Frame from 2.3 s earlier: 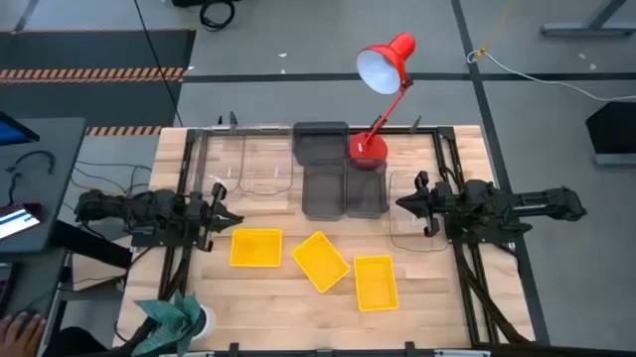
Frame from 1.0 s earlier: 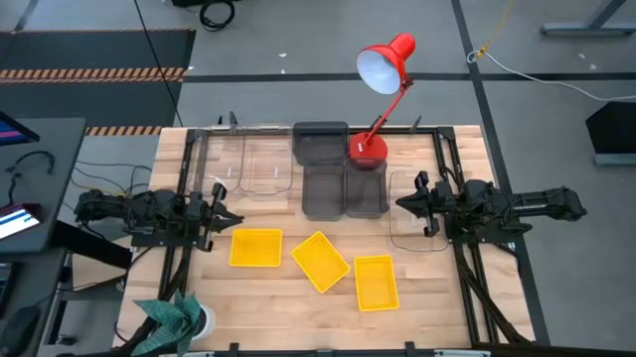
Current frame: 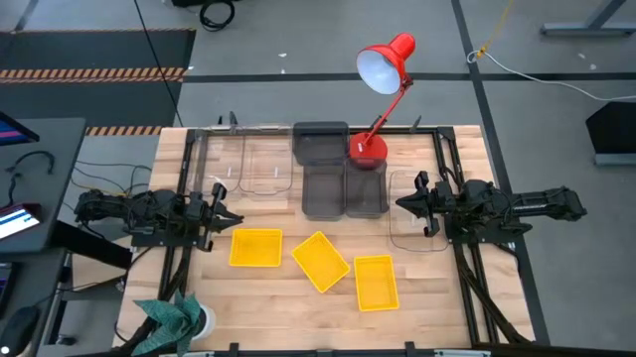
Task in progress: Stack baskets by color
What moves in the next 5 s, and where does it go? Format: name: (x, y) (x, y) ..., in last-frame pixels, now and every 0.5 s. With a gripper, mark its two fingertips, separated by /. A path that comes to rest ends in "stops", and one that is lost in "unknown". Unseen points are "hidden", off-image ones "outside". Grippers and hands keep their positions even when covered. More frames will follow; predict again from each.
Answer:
gray translucent basket: (367, 188) (367, 188) (367, 188) (367, 188) (367, 188) (367, 188) (367, 188) (367, 188) (361, 185) (347, 178) (333, 170)
robot's right gripper: (395, 202)/(395, 201) (395, 202)/(395, 201) (405, 183)/(405, 182) (410, 186)/(410, 184) (379, 188)/(379, 187) (363, 202)/(364, 197) (361, 216)/(362, 207) (364, 222)/(364, 213) (367, 219)/(367, 218) (367, 208)/(367, 208) (348, 202)/(348, 202)

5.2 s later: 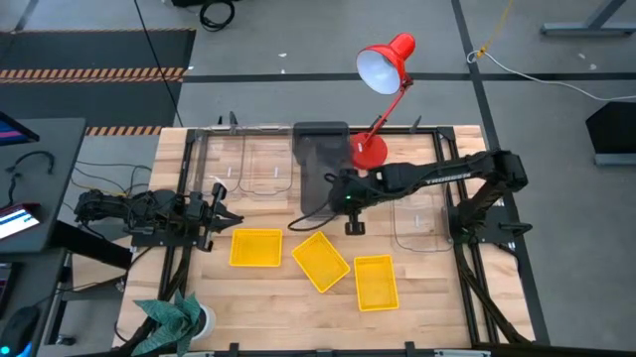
gray translucent basket: (327, 167) (326, 173) (327, 181) (326, 186) stops
gray translucent basket: (321, 144) (321, 144) (321, 144) (321, 144) (321, 144) (321, 144) (321, 144) (321, 143) (321, 142) (322, 134) (317, 121)
robot's right gripper: (336, 208)/(336, 207) (321, 209)/(321, 209) (327, 214)/(328, 214) (326, 218)/(326, 211) (325, 184)/(326, 177) (332, 153)/(333, 147) (354, 153)/(350, 148) (351, 155)/(345, 150) (349, 155)/(346, 153) (350, 149)/(350, 149) (346, 138)/(346, 137)

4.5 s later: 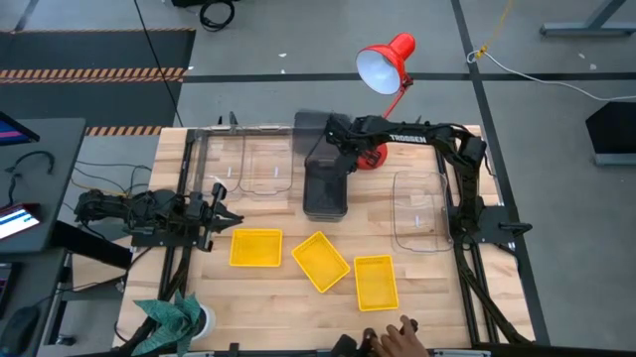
gray translucent basket: (322, 134) (317, 121) (308, 138) (313, 169) (317, 174) stops
robot's right gripper: (350, 149)/(350, 149) (346, 138)/(346, 137) (341, 146)/(340, 145) (351, 182)/(351, 182) (353, 180)/(353, 180) (354, 176)/(351, 175) (363, 174)/(353, 170) (318, 171)/(322, 162) (294, 201)/(300, 190) (291, 197)/(299, 185) (298, 192)/(299, 190)

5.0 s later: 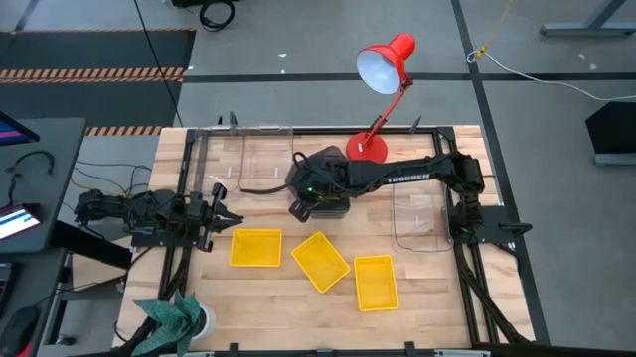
gray translucent basket: (319, 178) (320, 162) (320, 155) (315, 157) (320, 163) (323, 172) (324, 177) stops
robot's right gripper: (298, 192)/(299, 190) (304, 186)/(305, 186) (307, 182)/(307, 182) (316, 189)/(316, 189) (333, 196)/(333, 196) (334, 205)/(334, 204) (333, 206)/(333, 201) (334, 201)/(335, 192) (349, 204)/(349, 194) (350, 211)/(350, 202) (344, 224)/(344, 215)

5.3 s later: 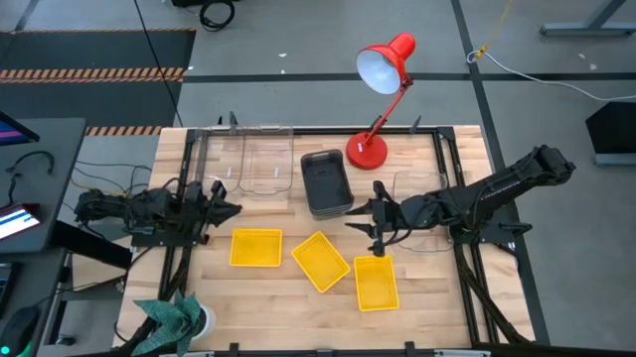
yellow basket: (255, 248) (255, 248) (255, 248) (255, 248) (255, 248) (255, 249) (256, 253) (256, 256) (268, 258) (288, 261) (305, 263)
robot's left gripper: (241, 209)/(241, 210) (256, 234)/(256, 236) (258, 245)/(257, 249) (256, 254)/(255, 264) (258, 245)/(259, 254) (261, 230)/(261, 237) (257, 235)/(257, 241) (258, 240)/(258, 242) (257, 241)/(257, 242) (288, 250)/(288, 251) (317, 246)/(317, 246)
robot's right gripper: (345, 224)/(345, 214) (344, 221)/(345, 212) (345, 221)/(345, 212) (345, 222)/(345, 212) (345, 222)/(345, 212) (346, 226)/(346, 216) (346, 226)/(346, 216) (346, 226)/(346, 216) (346, 226)/(346, 216) (346, 226)/(346, 217) (356, 218)/(357, 208)

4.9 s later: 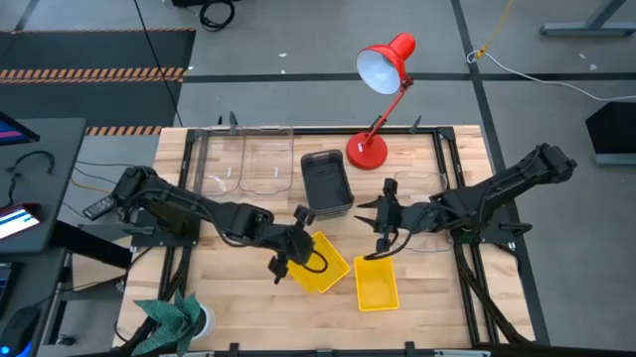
yellow basket: (304, 263) (311, 266) (309, 269) (310, 271) (310, 273) (311, 275) (306, 283) (306, 282) (306, 284) stops
yellow basket: (321, 262) (317, 263) (311, 267) (311, 269) (311, 272) (311, 275) (307, 282) (307, 282) (306, 284) stops
robot's left gripper: (313, 245)/(312, 246) (319, 249)/(318, 249) (321, 246)/(315, 252) (321, 244)/(314, 252) (321, 246)/(317, 250) (316, 253)/(315, 253) (313, 261)/(312, 262) (317, 255)/(312, 261) (310, 263)/(309, 264) stops

